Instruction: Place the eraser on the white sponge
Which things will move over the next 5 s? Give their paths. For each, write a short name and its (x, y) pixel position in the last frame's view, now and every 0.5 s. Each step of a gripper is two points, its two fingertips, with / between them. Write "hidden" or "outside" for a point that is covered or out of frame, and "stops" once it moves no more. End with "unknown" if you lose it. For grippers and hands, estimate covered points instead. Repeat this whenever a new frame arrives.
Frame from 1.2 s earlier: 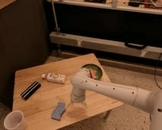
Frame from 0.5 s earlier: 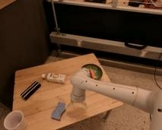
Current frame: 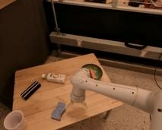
robot's right gripper: (84, 108)/(66, 109) (84, 108)/(66, 109) (81, 100)/(63, 100) (72, 85)/(53, 86) (64, 83)/(45, 83) (54, 84)/(35, 81) (44, 84)/(25, 80) (44, 85)/(28, 82) (43, 85)/(26, 82) (40, 87)/(24, 84) (37, 89)/(24, 86)

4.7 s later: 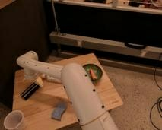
black and white striped eraser: (31, 90) (29, 91) (31, 92) (43, 92) (52, 96) (56, 102) (59, 110) (62, 118) (59, 114) (57, 113) (56, 112)
robot's right gripper: (39, 87)/(23, 85) (34, 89)/(26, 87) (34, 88)/(32, 87) (48, 87)/(46, 87) (55, 91)/(53, 91) (60, 97)/(58, 97) (66, 110)/(63, 110) (63, 109)/(61, 109) (59, 106)/(57, 106) (62, 106)/(52, 104) (66, 106)/(48, 103)

